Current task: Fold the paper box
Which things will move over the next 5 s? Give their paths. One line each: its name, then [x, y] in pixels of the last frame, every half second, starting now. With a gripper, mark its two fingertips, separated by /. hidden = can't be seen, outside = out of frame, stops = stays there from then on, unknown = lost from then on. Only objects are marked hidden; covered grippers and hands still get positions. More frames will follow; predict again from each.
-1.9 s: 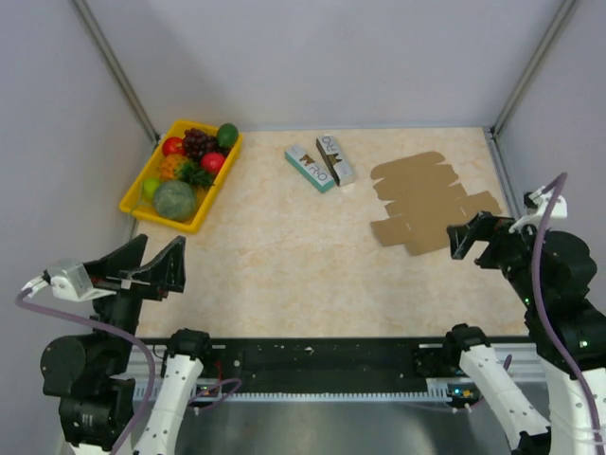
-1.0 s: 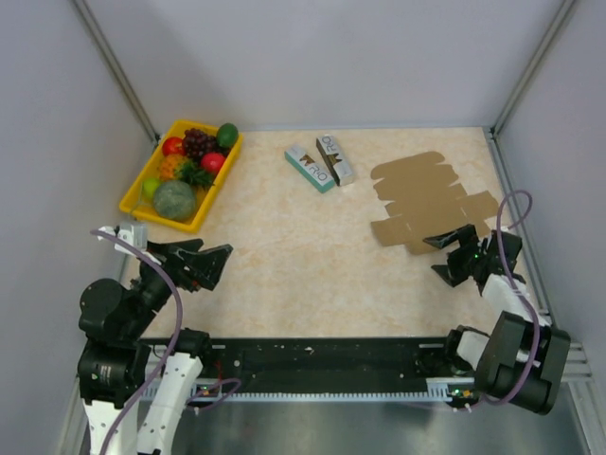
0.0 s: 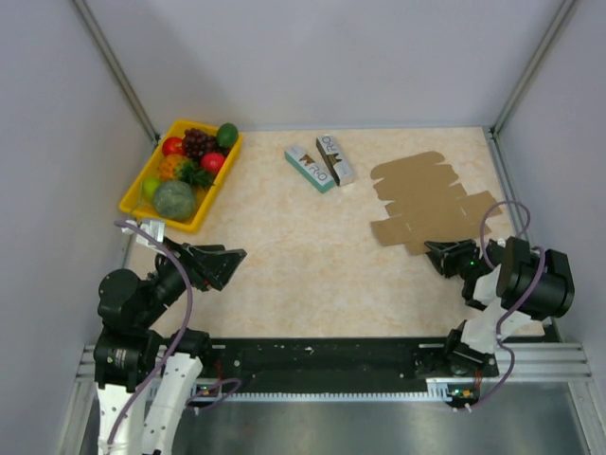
brown cardboard box blank: [428, 204] [431, 200] [382, 220] [332, 240] [286, 263] [284, 262] [285, 266] [287, 270] [286, 265] [291, 273] [293, 273]
robot's left gripper: [224, 244]/[243, 248] [225, 244]/[244, 248] [227, 242]/[245, 247] [206, 243]/[233, 256] [236, 208]/[258, 225] [241, 191]/[255, 211] [275, 201]/[281, 220] [286, 218]/[286, 218] [287, 217]/[287, 217] [271, 199]/[278, 210] [276, 202]/[279, 209]
robot's right gripper: [428, 242]/[427, 249] [434, 237]/[434, 237] [450, 157]/[450, 157] [355, 213]/[355, 213] [348, 262]/[348, 261] [350, 264]/[350, 264] [346, 262]/[346, 262] [339, 254]/[341, 248] [312, 236]/[312, 233] [318, 247]/[318, 247] [320, 247]/[320, 247]

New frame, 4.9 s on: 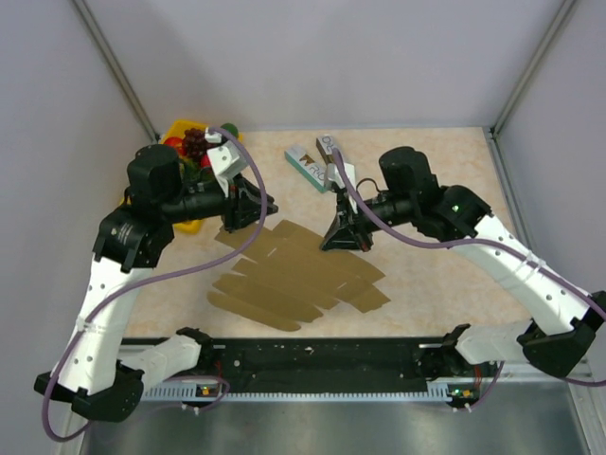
brown cardboard box blank: [293, 274] [296, 264] [300, 254] [303, 238] [304, 226] [305, 216] [306, 212] [312, 204] [311, 203] [316, 208] [321, 213]
robot's left gripper: [274, 200]/[277, 207] [286, 221]/[287, 232] [296, 220]/[297, 228] [292, 180]/[299, 196] [299, 148]/[301, 158] [290, 141]/[290, 152] [297, 156]/[297, 165] [310, 160]/[310, 162] [304, 139]/[309, 155] [230, 141]/[241, 140] [262, 185]/[265, 187]
robot's right gripper: [320, 247]/[320, 247] [320, 247]/[320, 247] [318, 240]/[318, 240] [319, 207]/[319, 207] [316, 172]/[316, 172] [323, 182]/[323, 182] [323, 176]/[323, 176] [322, 170]/[322, 169] [322, 165]/[322, 165] [332, 164]/[332, 164] [344, 168]/[344, 168]

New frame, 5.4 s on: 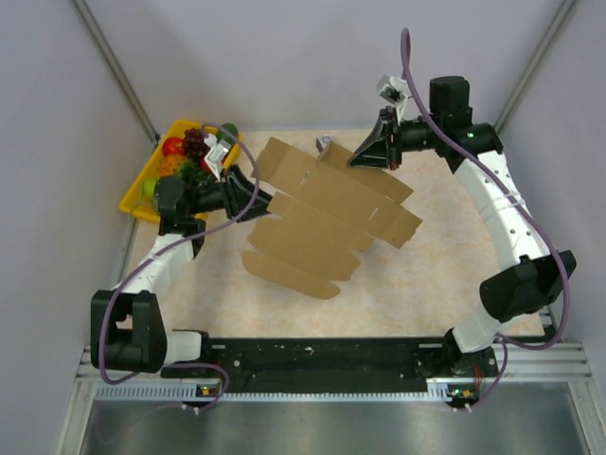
brown cardboard box blank: [325, 217] [325, 214] [327, 221] [325, 221] [325, 229] [326, 239] [327, 249] [328, 251] [328, 251] [330, 253] [333, 255]
robot's left gripper: [277, 200]/[277, 206] [280, 199]/[276, 204] [292, 200]/[287, 205] [277, 187]/[284, 199] [275, 211]/[286, 214] [278, 222]/[290, 222] [290, 232]/[301, 230] [285, 219]/[299, 219] [292, 225]/[308, 226] [287, 222]/[303, 224] [294, 232]/[300, 233]
robot's right gripper: [347, 162]/[347, 162] [350, 157]/[350, 156] [348, 161]/[348, 161] [348, 161]/[348, 161] [336, 181]/[336, 181] [335, 199]/[335, 199] [337, 208]/[338, 208] stops

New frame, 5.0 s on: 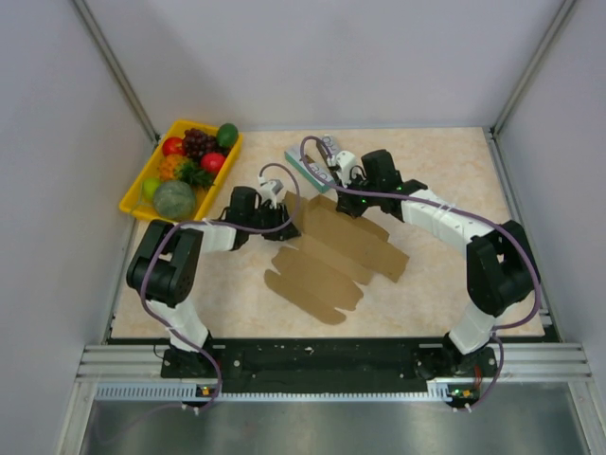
brown cardboard box blank: [333, 255] [331, 264] [326, 272] [323, 279] [322, 282] [325, 283] [327, 283] [329, 281] [330, 280] [333, 281] [336, 283]
robot's left gripper: [294, 232]/[300, 233] [302, 239]/[302, 239] [303, 239]/[303, 239] [304, 244]/[304, 244] [299, 249]/[304, 250] [267, 232]/[283, 230] [287, 223]/[298, 221] [292, 231]/[303, 229] [292, 227]/[307, 227] [302, 233]/[308, 233] [307, 239]/[312, 240]
robot's right gripper: [336, 209]/[336, 209] [335, 216]/[335, 216] [338, 227]/[338, 227] [330, 236]/[330, 236] [328, 242]/[328, 242] [329, 244]/[329, 244] [322, 242]/[322, 242] [321, 235]/[321, 235] [320, 235]/[320, 235] [318, 235]/[319, 233] [321, 248]/[336, 220]

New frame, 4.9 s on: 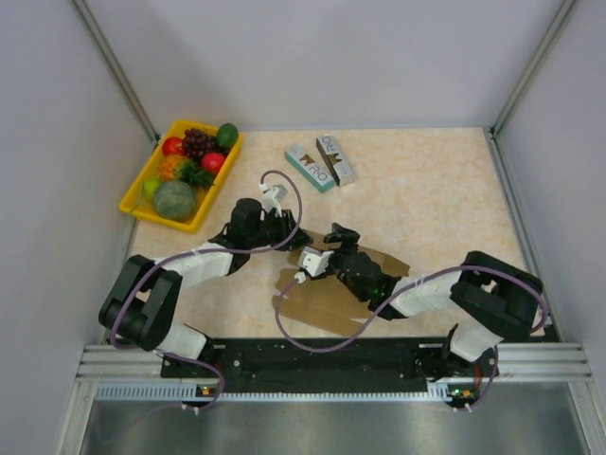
robot's left gripper: [307, 239]/[312, 239] [307, 238]/[313, 239] [308, 238]/[313, 239] [309, 238]/[314, 239] [308, 240]/[313, 241] [308, 240]/[313, 241] [292, 244]/[309, 248] [254, 242]/[271, 238] [270, 230]/[279, 227] [281, 247]/[287, 245] [291, 256]/[299, 255]
robot's right gripper: [323, 246]/[332, 225] [323, 261]/[352, 239] [335, 247]/[344, 269] [348, 250]/[351, 264] [350, 252]/[352, 261] [346, 247]/[347, 251] [354, 247]/[354, 247] [358, 248]/[358, 248] [355, 249]/[355, 249] [352, 247]/[352, 247] [349, 243]/[349, 243]

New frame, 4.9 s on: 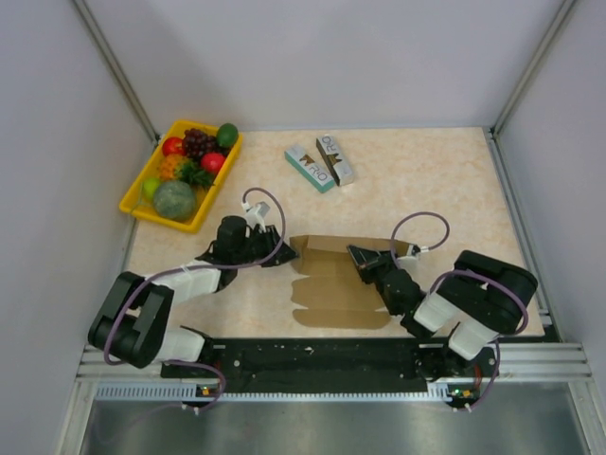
robot's left gripper: [294, 255]/[299, 254] [275, 252]/[288, 252] [281, 271]/[293, 269] [294, 258]/[295, 258] [286, 261]/[286, 261] [299, 259]/[299, 259] [307, 260]/[307, 260] [312, 261]/[312, 261] [288, 259]/[298, 258] [245, 234]/[251, 231] [288, 237]/[288, 236]

